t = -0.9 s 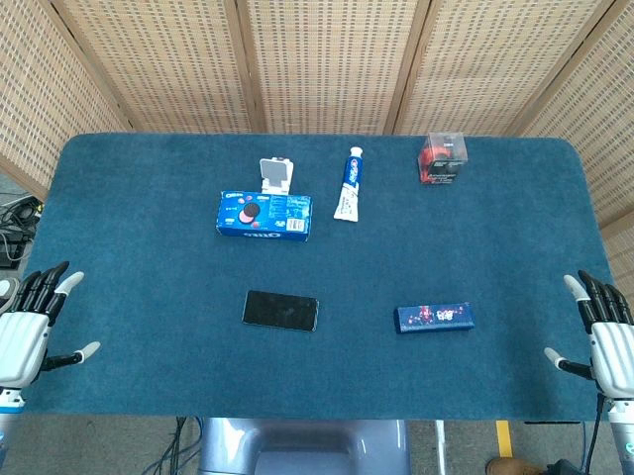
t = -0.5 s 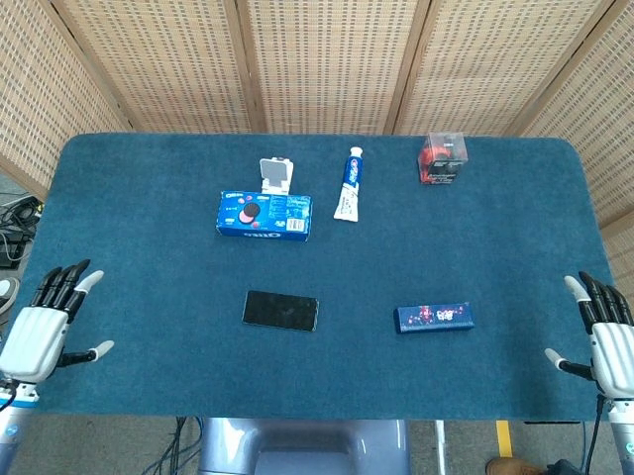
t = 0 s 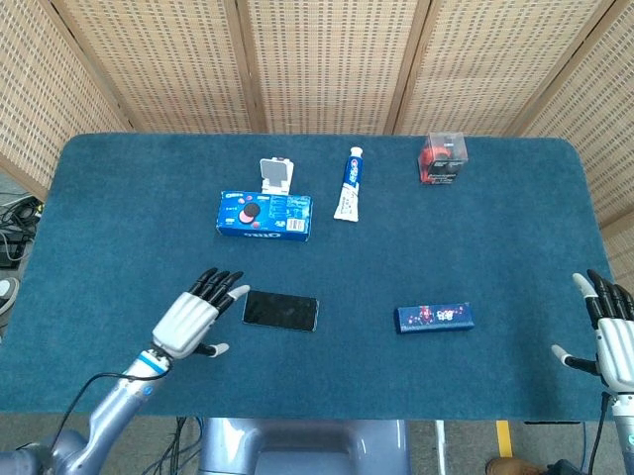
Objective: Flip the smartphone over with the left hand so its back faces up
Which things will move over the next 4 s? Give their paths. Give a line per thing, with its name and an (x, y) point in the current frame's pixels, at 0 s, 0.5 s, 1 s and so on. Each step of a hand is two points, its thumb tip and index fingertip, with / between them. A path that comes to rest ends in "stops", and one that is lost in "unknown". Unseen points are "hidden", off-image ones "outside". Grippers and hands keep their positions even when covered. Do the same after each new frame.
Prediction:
smartphone with light blue back: (280, 311) (280, 311) (280, 311) (281, 309) (283, 299) (287, 284) (290, 274) stops
left robot hand: (227, 346)/(248, 287) (254, 336)/(274, 291) (273, 331)/(292, 294) (279, 327)/(297, 295) (281, 312)/(296, 289) (291, 295)/(308, 270) (303, 289)/(323, 243) (259, 288)/(275, 226) (148, 303)/(145, 234)

